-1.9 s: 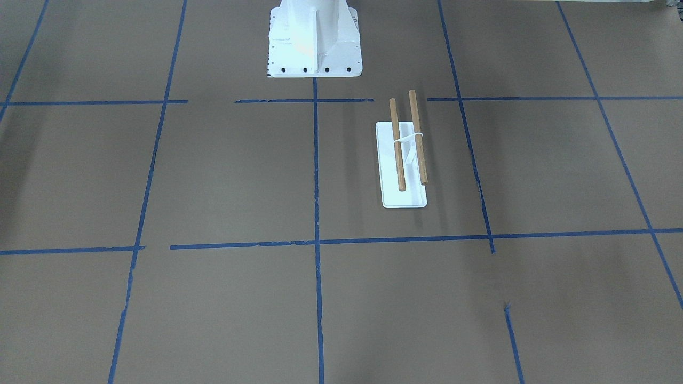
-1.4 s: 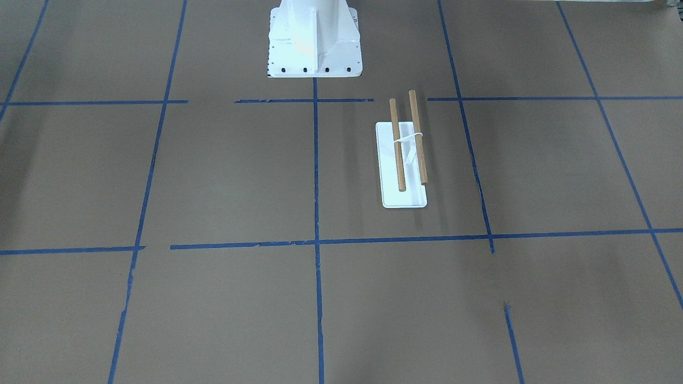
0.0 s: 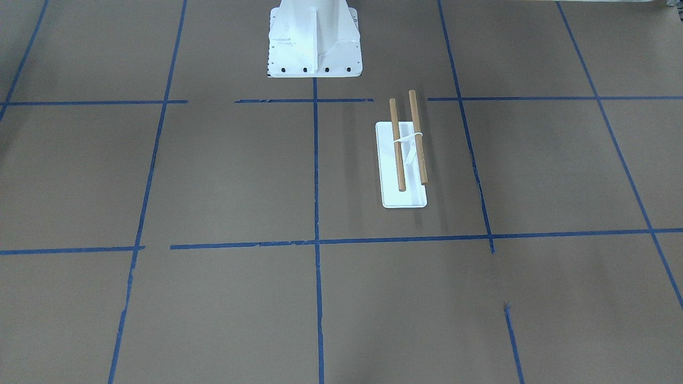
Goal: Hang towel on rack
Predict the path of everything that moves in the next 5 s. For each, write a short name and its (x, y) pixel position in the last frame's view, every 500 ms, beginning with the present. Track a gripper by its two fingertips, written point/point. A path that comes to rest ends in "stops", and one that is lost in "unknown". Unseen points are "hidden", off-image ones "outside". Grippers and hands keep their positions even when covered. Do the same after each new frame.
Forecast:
purple towel: hidden hidden hidden hidden hidden hidden hidden (218, 198) (251, 183) (288, 165) (303, 157)
robot's left gripper: outside outside outside outside outside outside/(670, 175) (649, 202)/(610, 197) (537, 203)/(503, 199) (444, 177)/(410, 170) (375, 160)/(340, 150) (354, 158)/(318, 146)
robot's right gripper: outside outside outside outside outside outside (42, 223)/(38, 225) (208, 185)/(205, 186) (291, 150)/(288, 152) (305, 142)/(302, 144) (308, 139)/(305, 141)

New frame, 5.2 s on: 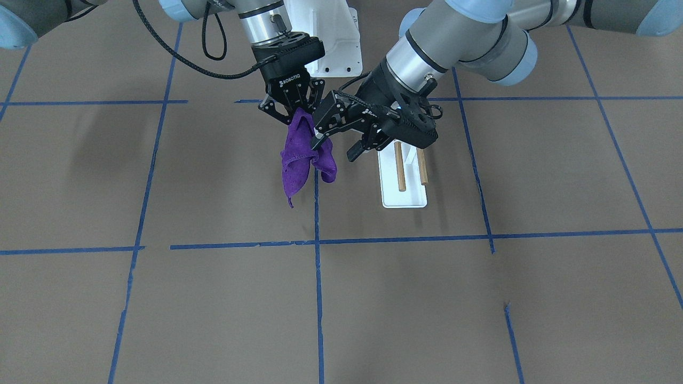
purple towel: (305, 156) (308, 155) (311, 155) (311, 154) (311, 150) (312, 150) (315, 154) (319, 158) (319, 150) (336, 146) (358, 146)
robot's left gripper: (347, 157)/(313, 146) (335, 155)/(302, 143) (327, 151)/(296, 140) (323, 148)/(296, 138) (310, 144)/(306, 143) (309, 142)/(308, 142) (308, 140)/(308, 140) (308, 136)/(307, 135) (306, 123)/(305, 123) (329, 120)/(329, 120) (363, 120)/(363, 120)
robot's right gripper: (310, 137)/(307, 138) (315, 131)/(312, 133) (316, 130)/(313, 132) (316, 130)/(313, 132) (315, 130)/(312, 132) (315, 127)/(311, 129) (321, 103)/(290, 121) (288, 69)/(250, 88) (220, 78)/(176, 96) (123, 111)/(70, 131) (55, 141)/outside

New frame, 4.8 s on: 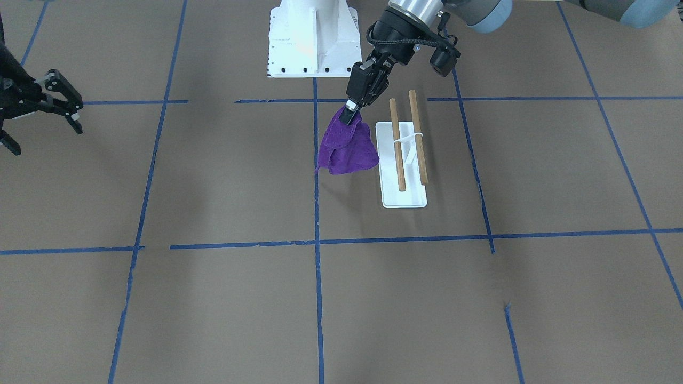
purple towel: (348, 145) (372, 146) (397, 147) (413, 148) (405, 149) stops
robot's left gripper: (345, 122)/(345, 122) (398, 120)/(398, 120) (445, 140)/(445, 140) (464, 154)/(464, 154) (465, 154)/(461, 156) (488, 148)/(469, 153) (584, 166)/(553, 169) outside/(642, 171) outside outside outside
robot's right gripper: (78, 131)/(21, 151) (39, 147)/outside (34, 150)/outside (34, 151)/outside (28, 150)/outside (3, 150)/outside outside outside outside outside outside

